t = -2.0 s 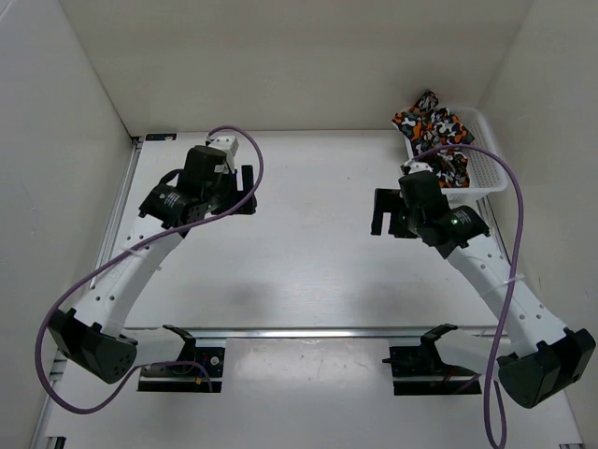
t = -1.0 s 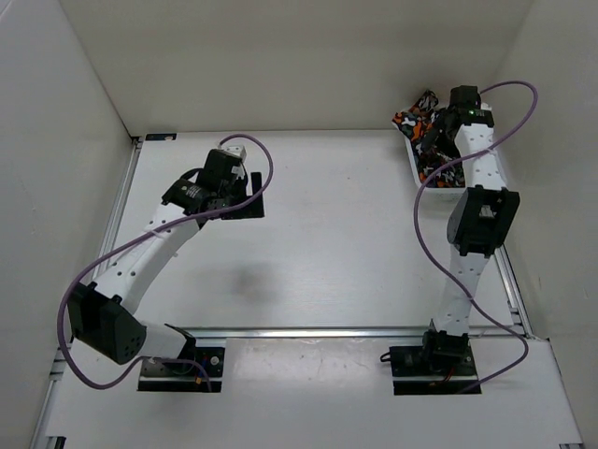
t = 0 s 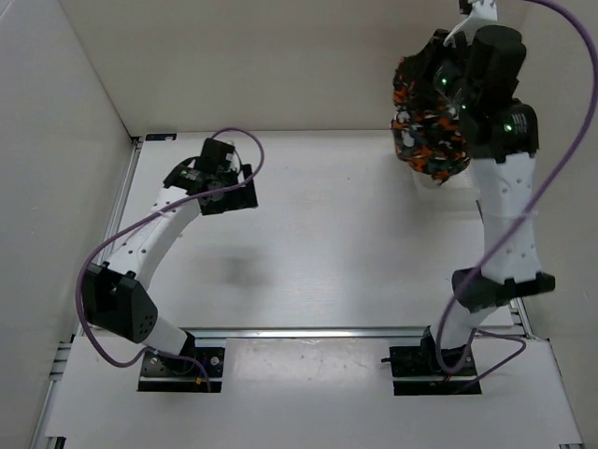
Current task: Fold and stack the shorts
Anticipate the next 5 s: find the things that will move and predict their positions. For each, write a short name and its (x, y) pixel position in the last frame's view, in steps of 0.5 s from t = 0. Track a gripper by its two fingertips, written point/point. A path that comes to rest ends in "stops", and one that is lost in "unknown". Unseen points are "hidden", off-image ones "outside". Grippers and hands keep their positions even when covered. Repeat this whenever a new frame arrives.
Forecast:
orange camouflage shorts: (432, 122) (334, 197) (312, 241) (311, 257) (311, 255) (309, 236) (296, 186) (303, 208) (306, 221) (307, 218) (308, 195)
robot's left gripper: (223, 210)/(253, 204) (160, 183)/(189, 166) (195, 234)/(223, 220) (234, 313)/(262, 303) (238, 322)/(264, 312) (256, 287)/(256, 287) (196, 123)/(196, 123) (190, 236)/(211, 222) (202, 266)/(221, 251) (212, 282)/(220, 274) (218, 240)/(218, 240)
robot's right gripper: (405, 64)/(405, 64) (398, 62)/(398, 62) (369, 183)/(393, 190) (365, 240)/(386, 250) (359, 226)/(373, 233) (364, 206)/(364, 206) (382, 89)/(382, 89) (393, 215)/(400, 219) (386, 260)/(400, 269) (376, 273)/(392, 286) (384, 222)/(384, 222)

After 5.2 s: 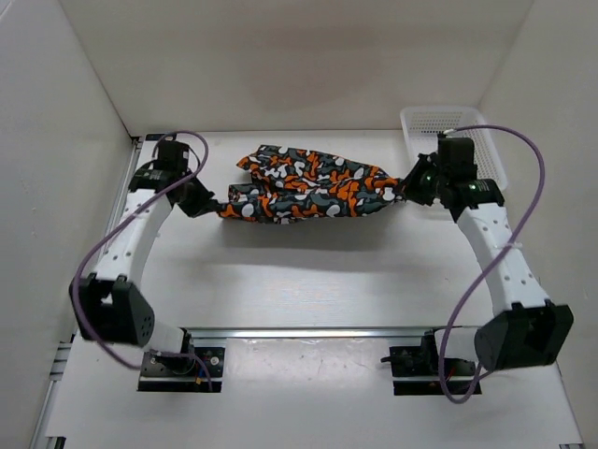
orange camouflage shorts: (308, 187) (314, 211) (317, 223) (320, 229) (320, 229) (320, 229) (320, 228) (319, 227) (318, 219) (316, 200) (322, 207)
robot's left gripper: (213, 208)/(213, 208) (222, 242)/(232, 236) (204, 241)/(225, 226) (210, 279)/(226, 267) (220, 276)/(227, 271) (226, 260)/(226, 260) (229, 260)/(229, 260) (230, 262)/(230, 262) (230, 262)/(230, 262) (229, 206)/(229, 206) (241, 260)/(241, 260)
robot's right gripper: (396, 191)/(396, 191) (390, 238)/(401, 243) (397, 240)/(421, 253) (397, 252)/(417, 262) (394, 264)/(413, 274) (382, 288)/(397, 299) (383, 292)/(391, 298) (378, 280)/(393, 291) (379, 278)/(379, 278) (409, 190)/(409, 190) (413, 255)/(418, 259)

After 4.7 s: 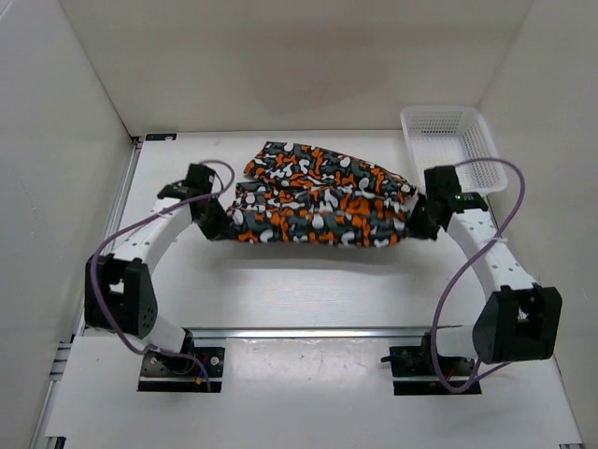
orange camouflage shorts: (318, 198) (324, 213) (327, 219) (325, 208) (323, 184) (300, 208) (282, 253) (296, 237) (288, 220) (296, 232) (307, 246)
robot's left gripper: (232, 237)/(232, 237) (241, 255)/(241, 255) (245, 257)/(245, 257) (243, 255)/(243, 255) (215, 159)/(215, 159) (102, 161)/(102, 161) (142, 142)/(142, 142) (214, 135)/(214, 135) (206, 132)/(206, 132) (214, 218)/(214, 218) (241, 275)/(241, 275)
robot's right gripper: (409, 235)/(409, 235) (407, 254)/(424, 267) (400, 275)/(414, 288) (404, 268)/(404, 268) (435, 171)/(435, 171) (463, 176)/(463, 176) (431, 167)/(431, 167) (381, 172)/(381, 172) (370, 150)/(370, 150) (387, 207)/(387, 207) (404, 230)/(404, 230)

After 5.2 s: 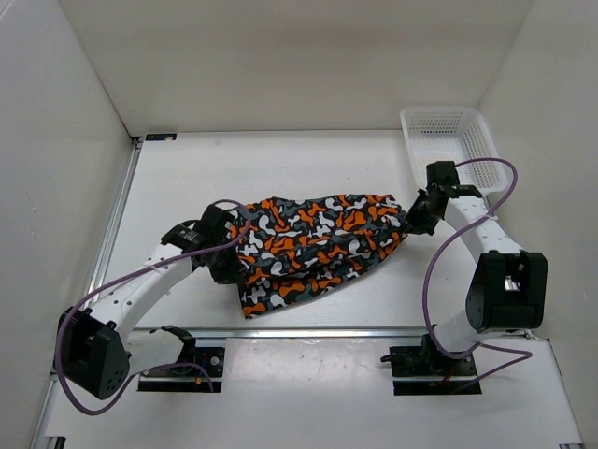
orange camouflage shorts: (310, 249) (317, 262) (315, 265) (313, 257) (306, 244) (299, 247) (300, 246) (308, 246) (315, 242) (295, 244) (290, 243)
robot's left gripper: (244, 280)/(244, 280) (254, 299)/(254, 299) (242, 326)/(271, 319) (254, 318)/(254, 318) (224, 257)/(224, 257) (212, 266)/(233, 255) (232, 239)/(232, 239) (230, 239)/(230, 239) (243, 244)/(243, 244) stops
robot's right gripper: (406, 230)/(406, 230) (416, 244)/(416, 244) (407, 243)/(426, 258) (402, 250)/(402, 250) (389, 269)/(389, 270) (383, 264)/(398, 281) (389, 264)/(389, 264) (400, 258)/(400, 259) (403, 232)/(404, 232) (298, 207)/(299, 207) (275, 242)/(276, 241)

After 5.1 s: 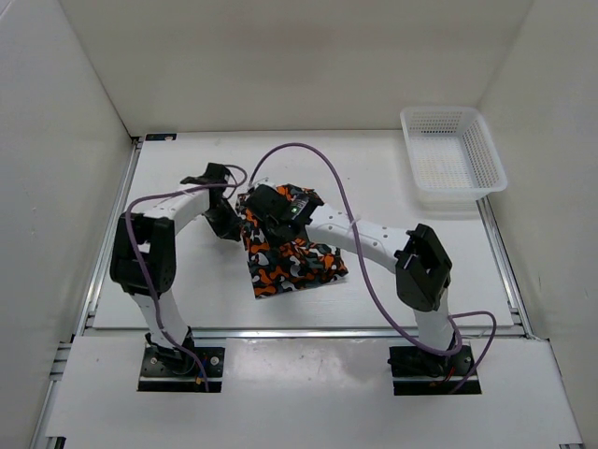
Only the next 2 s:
robot's left gripper: (238, 239)/(238, 239) (218, 221)/(221, 219) (249, 215)/(249, 215) (250, 227)/(250, 227) (217, 178)/(247, 168)
robot's right gripper: (275, 240)/(275, 240) (254, 238)/(269, 231) (316, 211)/(316, 211) (317, 225)/(317, 225) (356, 172)/(390, 177)

